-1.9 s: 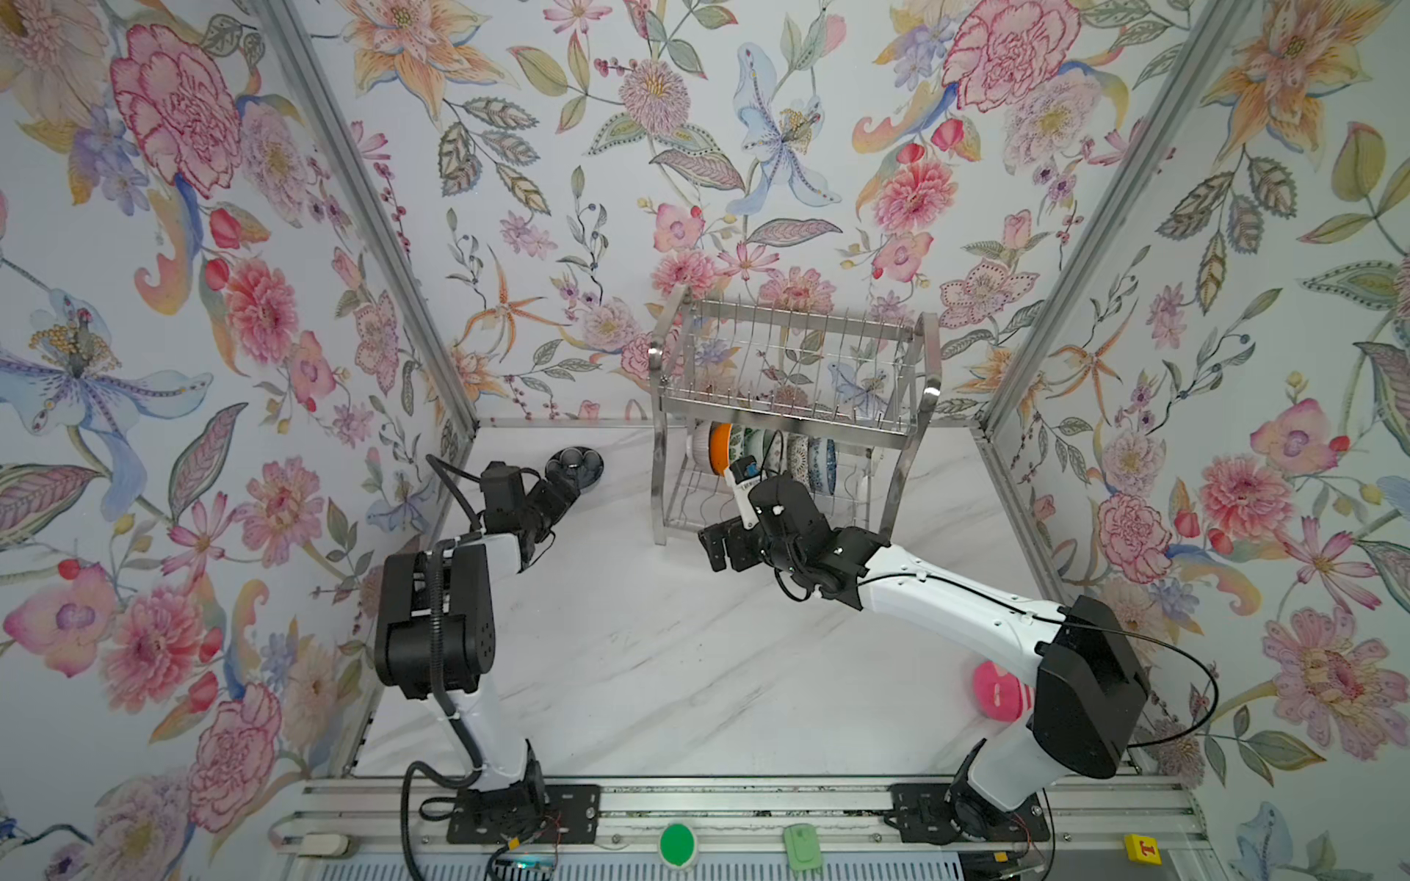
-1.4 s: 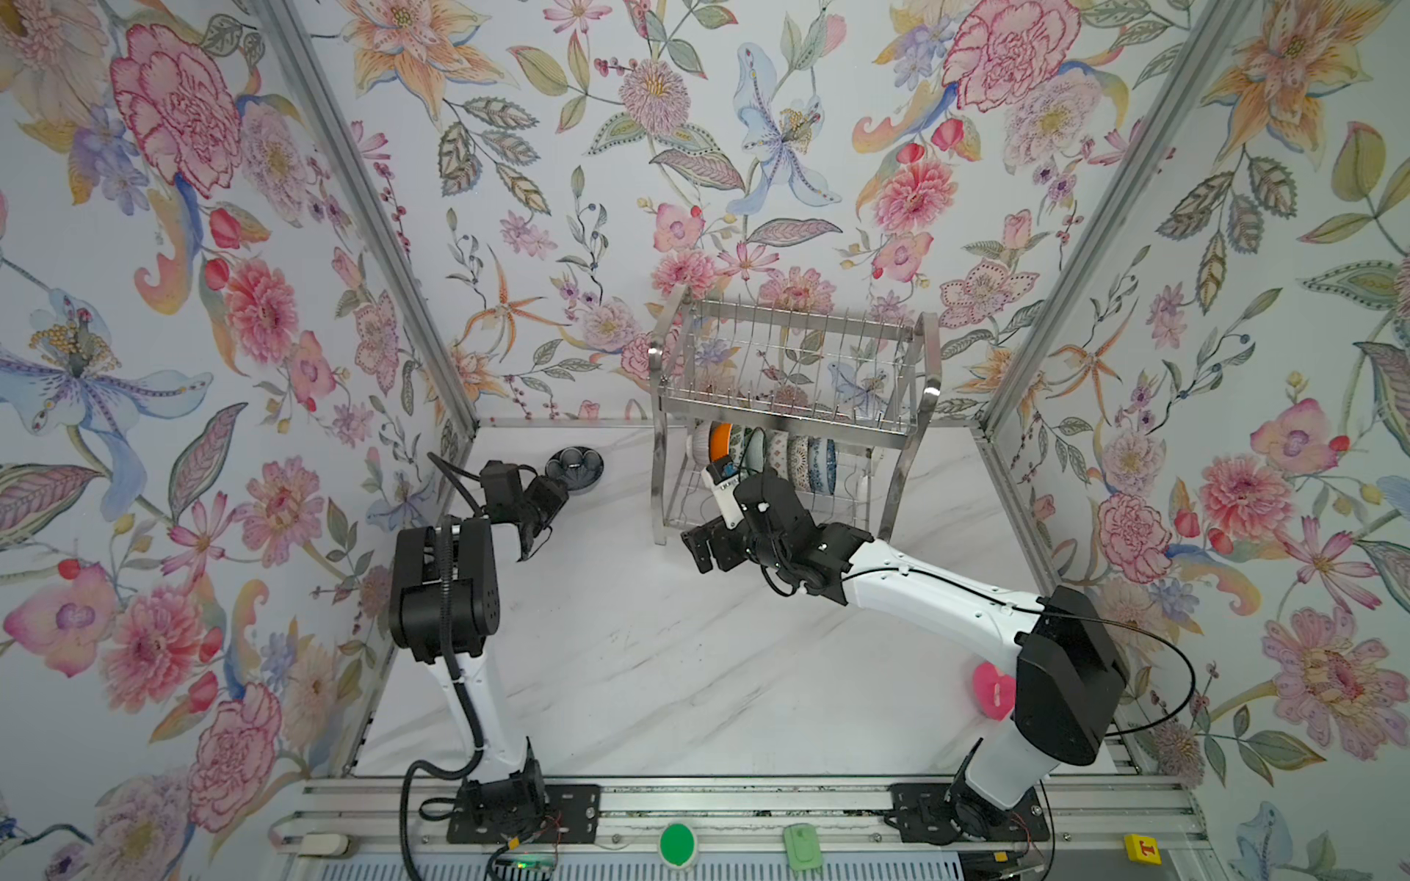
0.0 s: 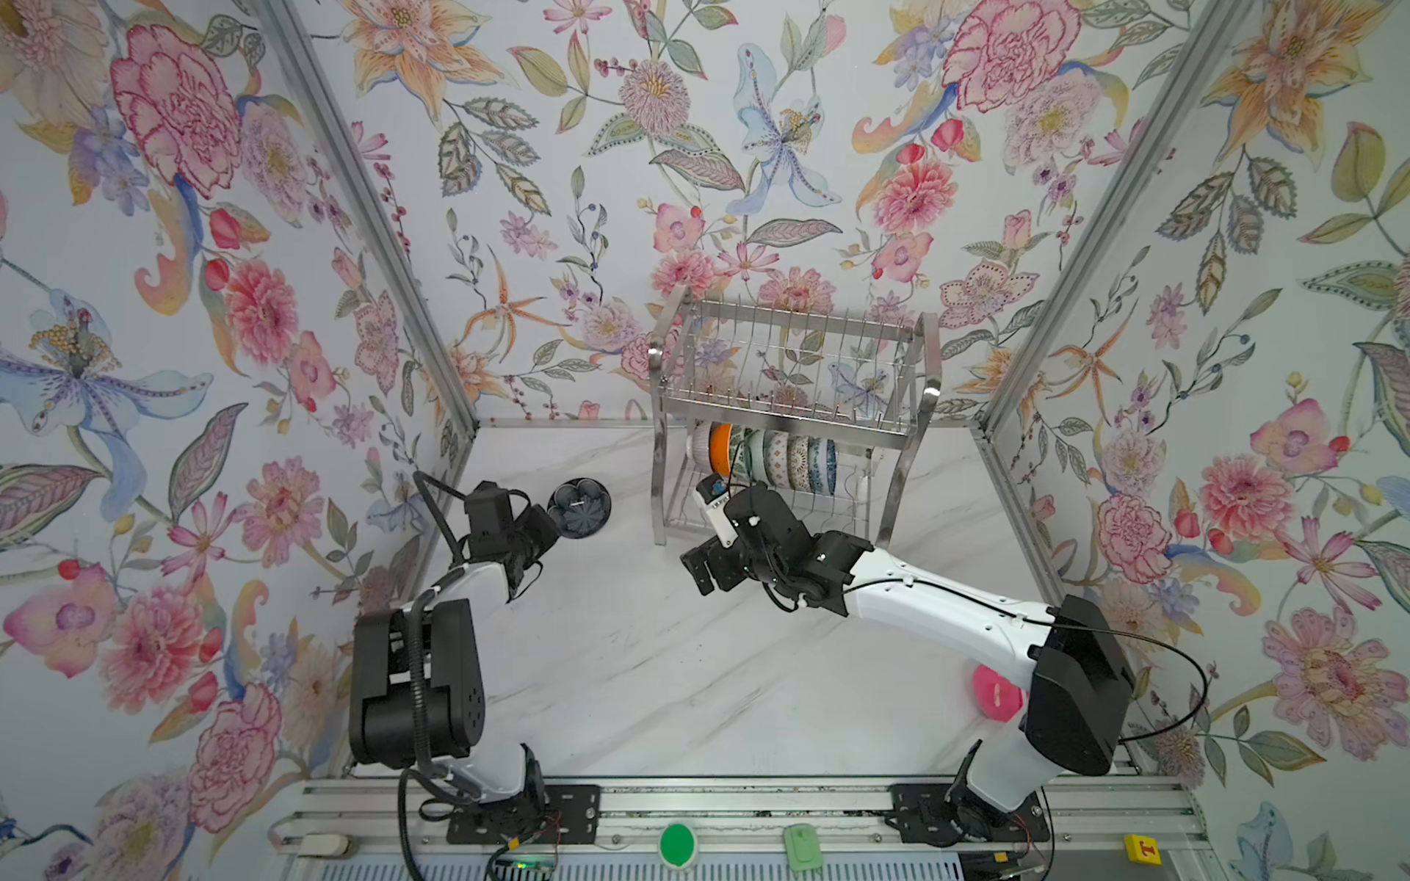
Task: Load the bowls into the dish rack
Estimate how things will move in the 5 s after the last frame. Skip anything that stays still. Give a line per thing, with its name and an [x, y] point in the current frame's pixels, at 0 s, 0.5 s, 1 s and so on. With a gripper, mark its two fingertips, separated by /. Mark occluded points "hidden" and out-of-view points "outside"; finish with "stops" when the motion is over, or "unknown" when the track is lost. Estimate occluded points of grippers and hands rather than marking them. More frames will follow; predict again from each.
dark patterned bowl: [579, 507] [659, 577] [713, 587] [767, 597] hidden hidden hidden hidden hidden hidden [969, 566]
left gripper: [562, 520]/[555, 511] [639, 584]/[637, 573] [694, 587]/[692, 577] [749, 590]/[747, 581] [715, 598]/[721, 581] [681, 606]/[696, 581] [665, 611]/[686, 584] [687, 610]/[708, 583] [729, 609]/[747, 583] [783, 601]/[802, 574] [839, 586]/[861, 557]
right gripper: [703, 595]/[681, 557] [760, 584]/[740, 542] [780, 595]/[762, 555] [800, 606]/[784, 568] [778, 620]/[762, 584] [756, 634]/[740, 600] [743, 642]/[727, 609] [761, 640]/[746, 605] [810, 631]/[800, 594] [881, 601]/[876, 572] [958, 559]/[956, 544]

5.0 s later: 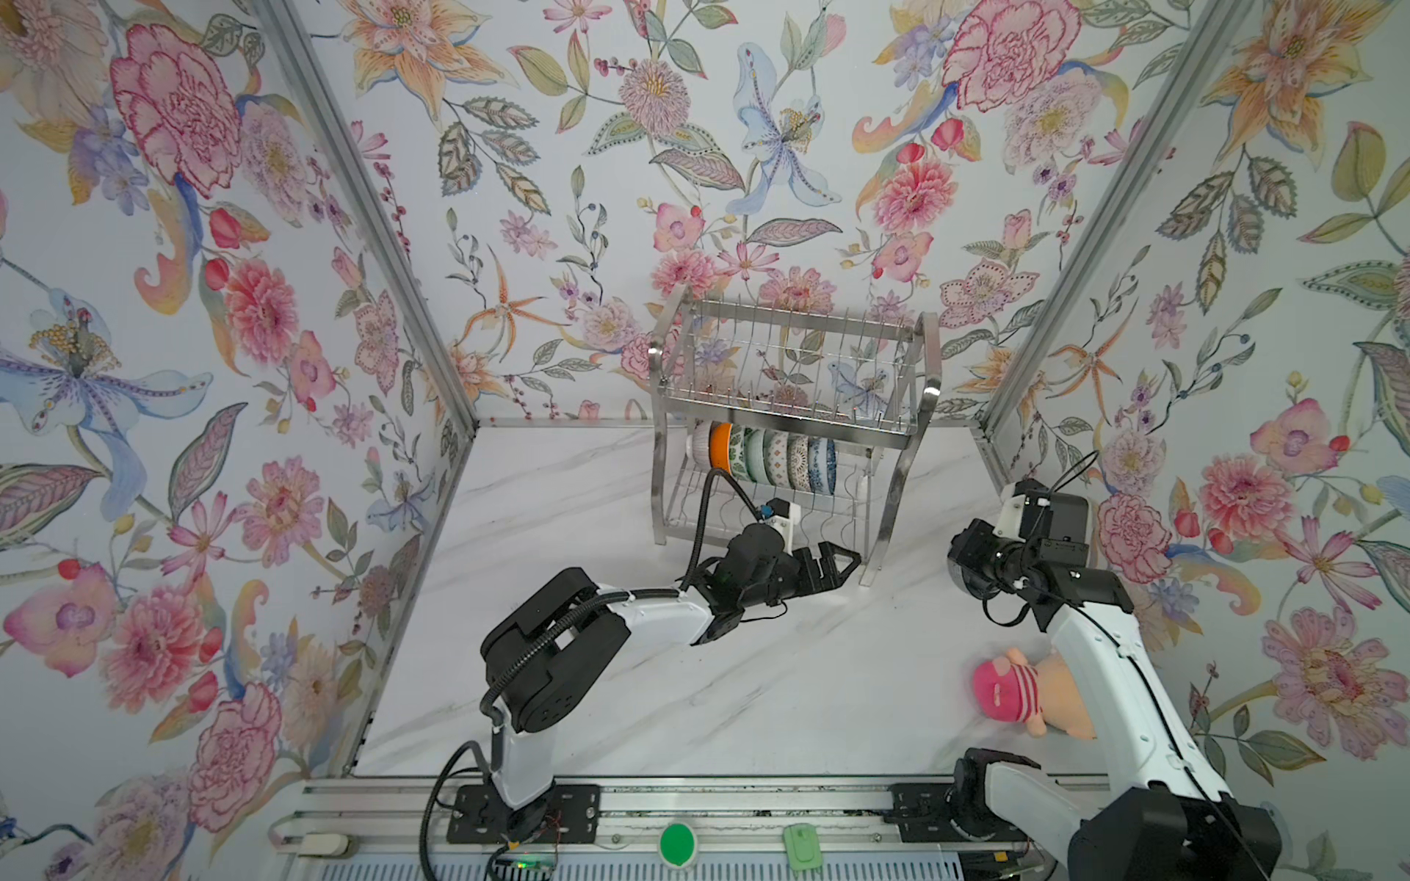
dark patterned bowl: [969, 566] [938, 491] [907, 478] [876, 466] [853, 460] [843, 464] stops
left gripper: [839, 586]/[861, 557] [861, 559]/[879, 533] [856, 559]/[873, 533] [851, 559]/[867, 533] [846, 559]/[861, 533] [840, 560]/[855, 534] stops
right gripper: [958, 559]/[956, 544] [943, 480]/[936, 465] [917, 473]/[911, 459] [892, 467]/[886, 453] [871, 462]/[863, 448] [859, 462]/[850, 448] [854, 465]/[845, 452] stops

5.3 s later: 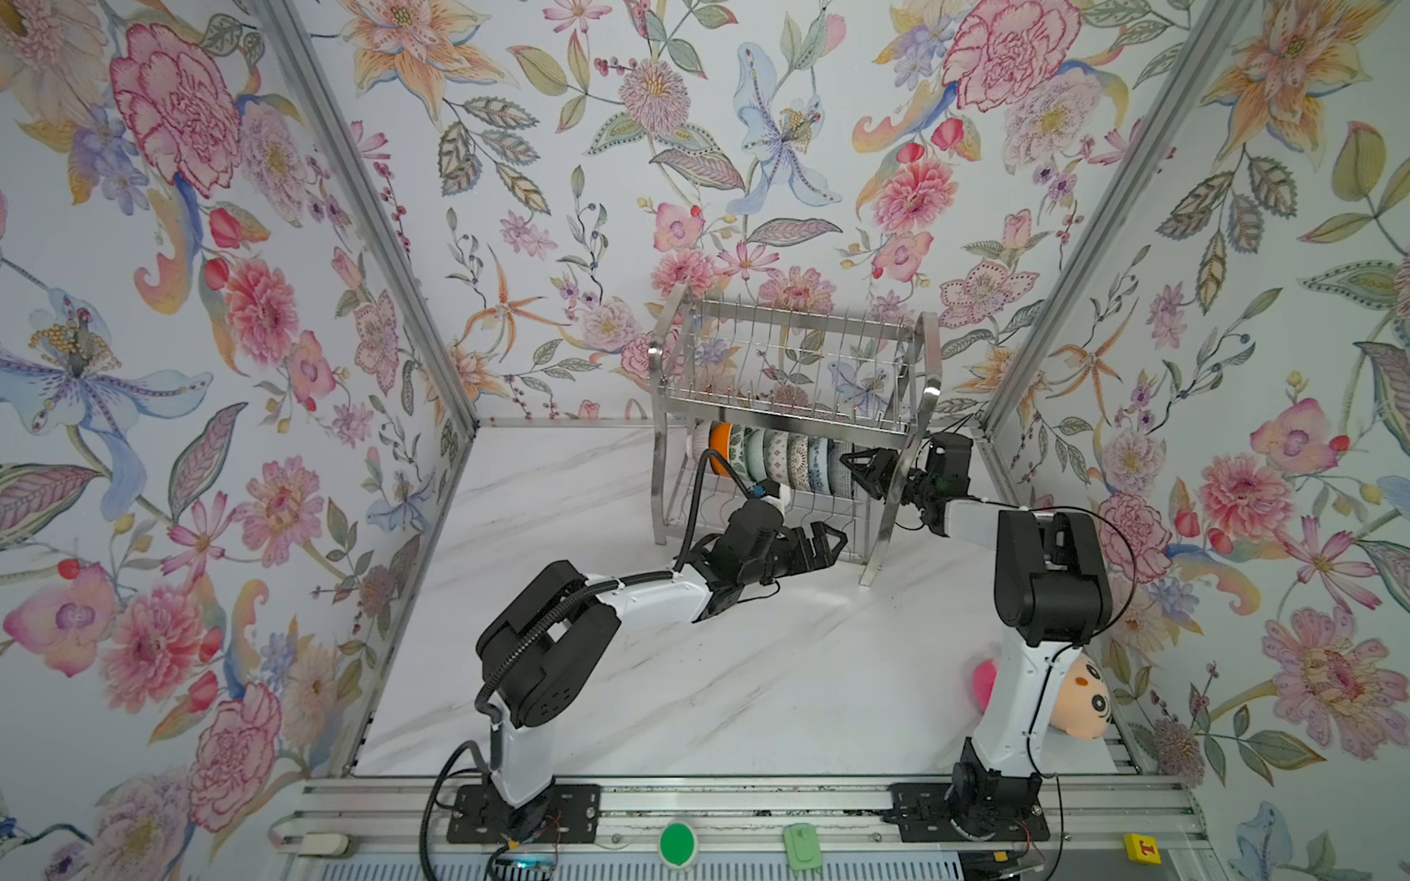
left gripper: [833, 564]/[848, 537] [828, 566]/[844, 540] [822, 564]/[837, 535] [751, 549]/[760, 515] [636, 538]/[633, 499] [556, 552]/[582, 516] [476, 565]/[530, 534] [489, 548]/[553, 536] [506, 543]/[569, 539] stops
right gripper: [855, 478]/[839, 456] [881, 489]/[868, 460] [906, 493]/[910, 463] [942, 496]/[933, 468] [954, 510]/[945, 485] [932, 540]/[934, 509] [910, 569]/[923, 533] [898, 585]/[911, 544] [904, 582]/[919, 540] stops

